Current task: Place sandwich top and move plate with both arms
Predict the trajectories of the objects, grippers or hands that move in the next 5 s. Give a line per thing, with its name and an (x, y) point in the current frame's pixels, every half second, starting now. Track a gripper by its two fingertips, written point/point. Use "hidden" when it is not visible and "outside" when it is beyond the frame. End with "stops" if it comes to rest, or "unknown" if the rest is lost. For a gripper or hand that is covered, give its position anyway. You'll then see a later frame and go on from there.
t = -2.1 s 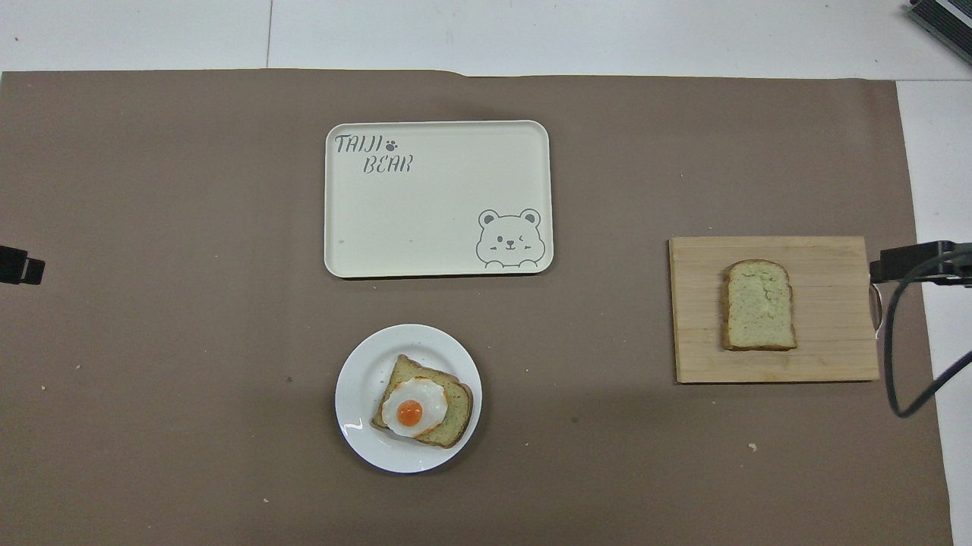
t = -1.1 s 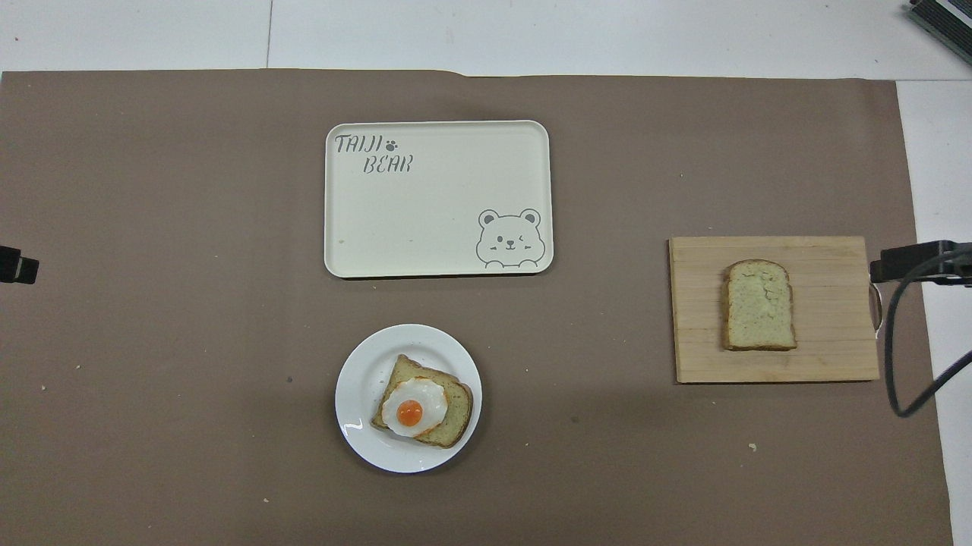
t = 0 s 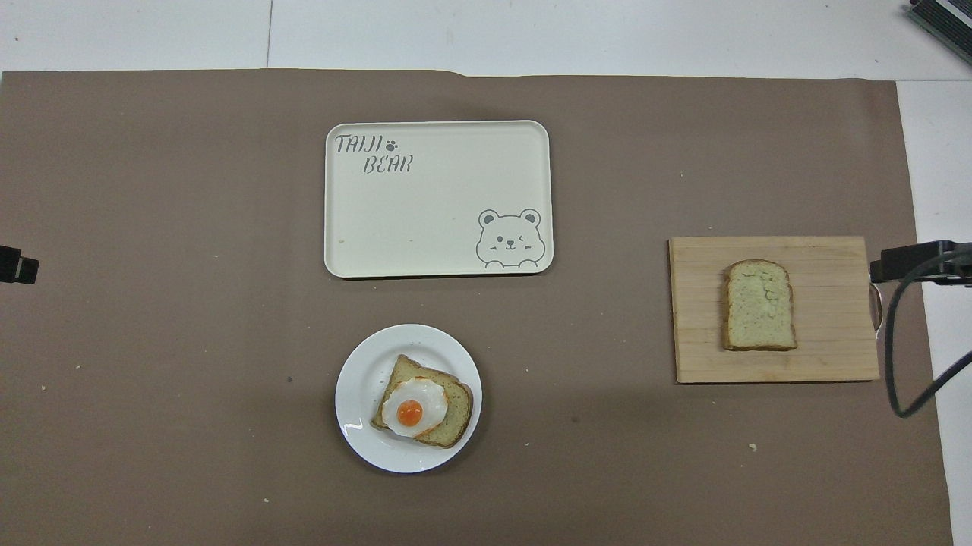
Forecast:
right gripper: (870, 270)/(873, 275) (870, 270)/(873, 275) (870, 270)/(873, 275) (870, 270)/(873, 275) (870, 270)/(873, 275) (869, 271)/(871, 275) (867, 272)/(869, 277) (839, 269)/(838, 274) (804, 257)/(800, 263) (780, 259)/(775, 266) (768, 272)/(765, 279)

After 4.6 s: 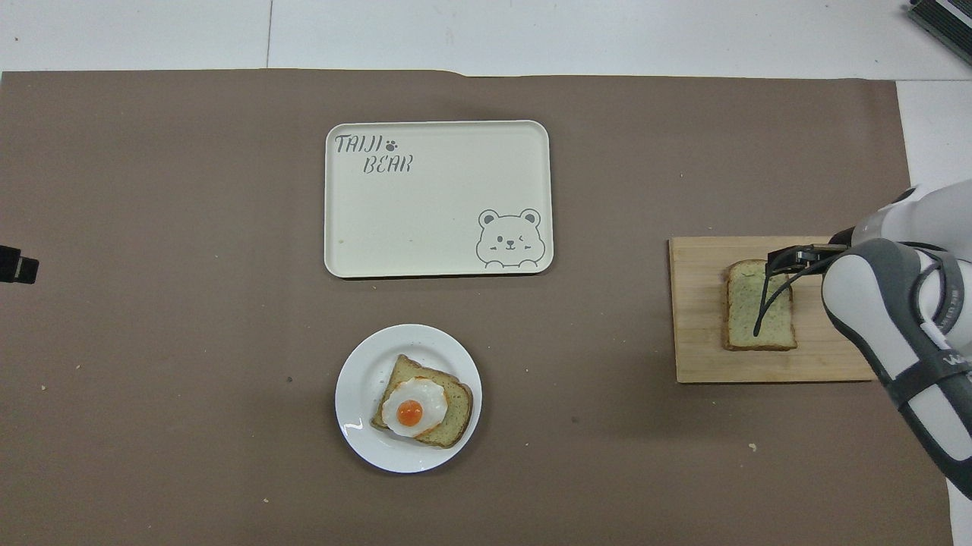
plain bread slice: (759, 305) (759, 305) (759, 305) (756, 302) (758, 299) (750, 306) (655, 315) (550, 325) (466, 345) (396, 382) (405, 386)
right gripper: (771, 264)/(767, 271) (766, 275)/(764, 282) (764, 285)/(765, 292) (773, 290)/(776, 293) (781, 286)/(784, 289) (779, 291)/(782, 294) (681, 297)/(684, 300) (575, 307)/(578, 310) (485, 322)/(488, 325) (399, 356)/(403, 359) (409, 360)/(412, 363)

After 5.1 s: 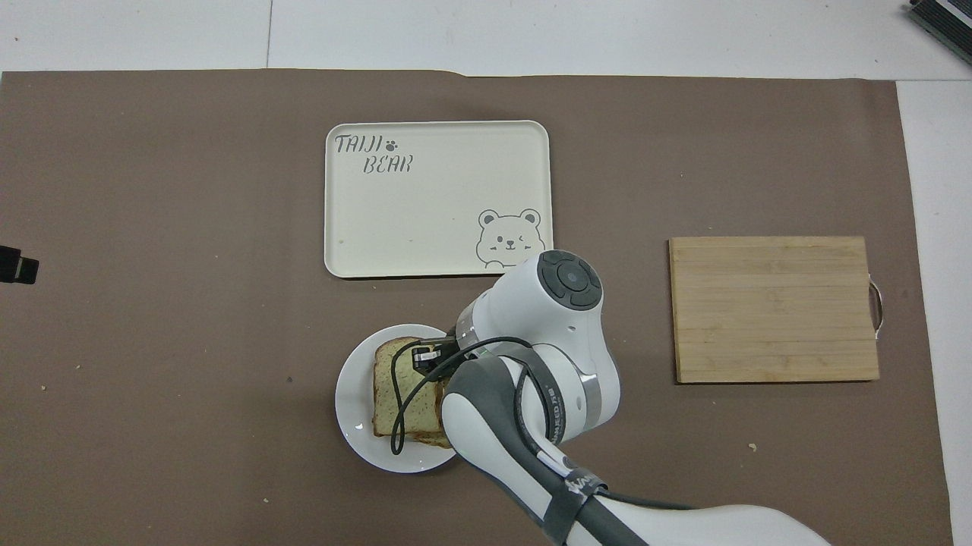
plain bread slice: (409, 387) (411, 381) (412, 379) (412, 379) (412, 379) (412, 379) (412, 379) (412, 379) (412, 382) (412, 388) (406, 367)
left gripper: (38, 271)/(35, 275) (38, 271)/(35, 275) (40, 277)/(41, 279) (48, 284)/(57, 287) (192, 307)/(209, 310) (250, 337)/(266, 339) (299, 380)/(315, 380) (338, 389)/(342, 390) (363, 397)/(360, 398) (366, 402)/(361, 402) (361, 383)/(356, 383)
right gripper: (413, 361)/(416, 364) (425, 346)/(427, 352) (472, 299)/(472, 305) (513, 273)/(513, 280) (592, 252)/(591, 260) (636, 232)/(634, 241) (738, 207)/(735, 217) (845, 224)/(842, 233) (901, 244)/(898, 251) (873, 262)/(871, 268) (857, 269)/(856, 275)

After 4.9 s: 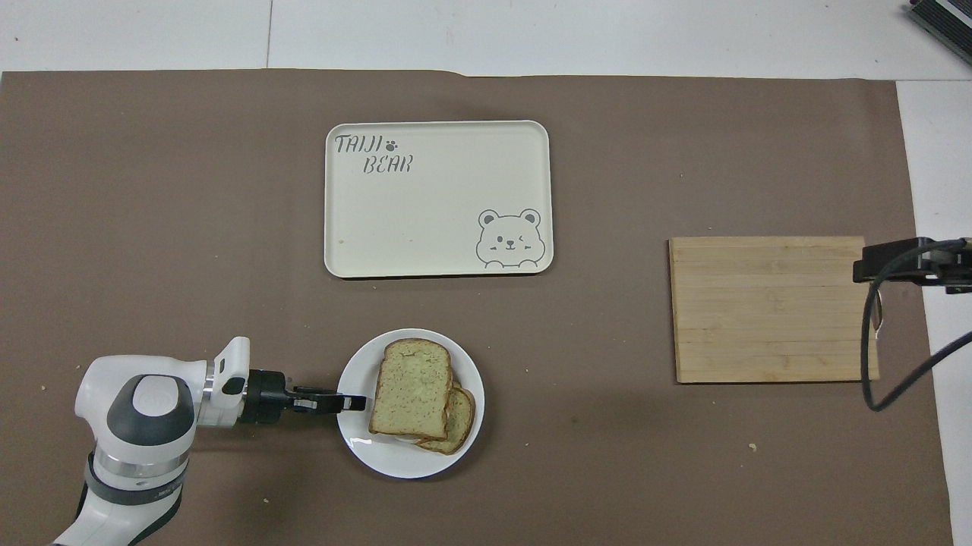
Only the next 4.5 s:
plain bread slice: (412, 390) (393, 312) (392, 236) (421, 178) stops
white round plate: (410, 403) (394, 329) (395, 253) (420, 193) (430, 195) stops
toasted bread slice: (425, 408) (412, 334) (413, 257) (437, 197) stops
fried egg: (415, 414) (400, 340) (401, 263) (427, 202) stops
left gripper: (366, 403)/(361, 403) (348, 335)/(344, 335) (348, 267)/(345, 267) (376, 209)/(372, 209) (386, 208)/(381, 208) (381, 204)/(376, 205) (321, 186)/(329, 187) (250, 173)/(262, 175) (176, 177)/(188, 179) (72, 233)/(78, 235)

